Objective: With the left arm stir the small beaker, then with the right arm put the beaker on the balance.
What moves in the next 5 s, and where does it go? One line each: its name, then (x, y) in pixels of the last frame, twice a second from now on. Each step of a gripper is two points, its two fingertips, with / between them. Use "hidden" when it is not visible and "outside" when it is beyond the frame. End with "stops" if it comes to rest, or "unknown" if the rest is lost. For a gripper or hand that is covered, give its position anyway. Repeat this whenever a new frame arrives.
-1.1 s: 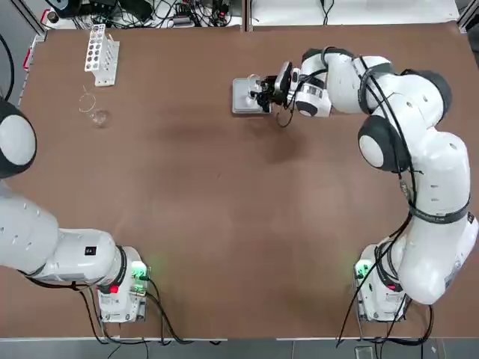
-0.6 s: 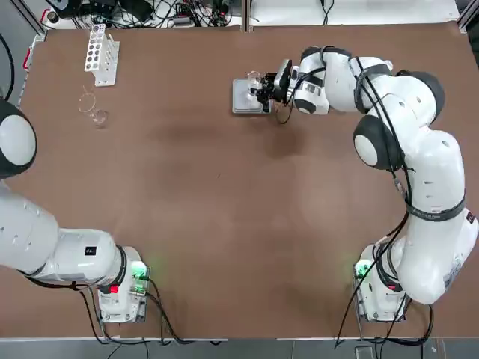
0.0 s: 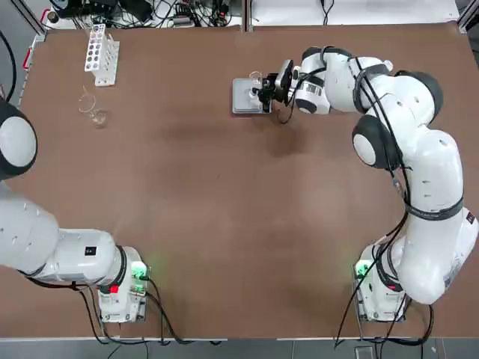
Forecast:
right gripper: (252, 91)/(258, 79) (252, 93)/(260, 78) (254, 96)/(263, 77) (263, 85)/(273, 67) (272, 75)/(283, 58) (278, 69)/(291, 52) (282, 65)/(296, 47) (284, 59)/(299, 43) (281, 50)/(297, 35) (283, 41)/(299, 31) (292, 32)/(309, 31)

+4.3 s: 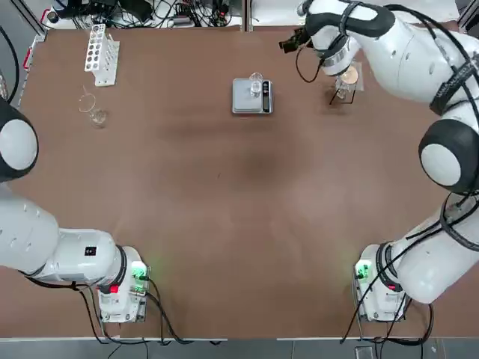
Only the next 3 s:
right gripper: (280, 44)/(296, 31) (289, 36)/(305, 31) (297, 27)/(315, 31) (315, 18)/(334, 26) (343, 10)/(366, 16) (358, 6)/(382, 11) outside

